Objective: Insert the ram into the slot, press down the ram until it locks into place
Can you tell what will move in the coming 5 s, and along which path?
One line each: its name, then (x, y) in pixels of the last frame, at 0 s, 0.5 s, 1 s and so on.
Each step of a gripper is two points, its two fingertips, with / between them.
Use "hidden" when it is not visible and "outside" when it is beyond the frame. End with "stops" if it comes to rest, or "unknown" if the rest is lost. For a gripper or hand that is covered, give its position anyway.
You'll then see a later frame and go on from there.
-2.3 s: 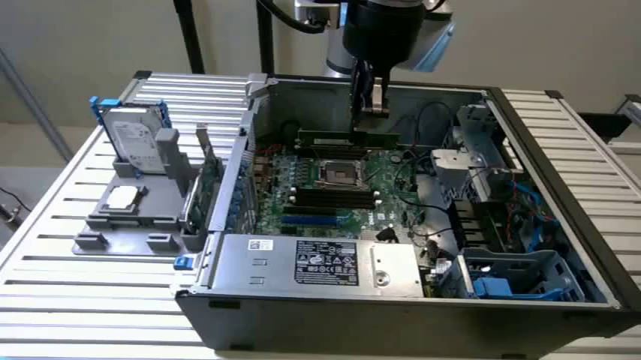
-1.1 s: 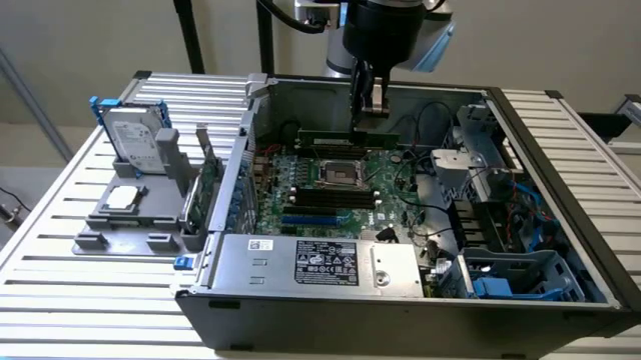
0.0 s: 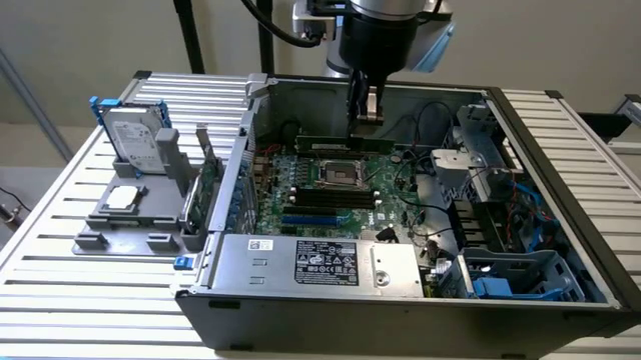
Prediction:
green RAM stick: (345, 145) (344, 149) (343, 153) (343, 157) (343, 162) (342, 166) (342, 170) (343, 174) (344, 179) (344, 183) (342, 186)
black robot gripper: (349, 141)/(351, 137) (348, 145)/(350, 141) (347, 149)/(349, 145) (346, 153)/(348, 149) (346, 158)/(348, 154) (345, 162)/(347, 158) (345, 167)/(347, 163) (347, 171)/(349, 167) (348, 176)/(350, 172) (347, 180)/(349, 176) (345, 183)/(347, 179)

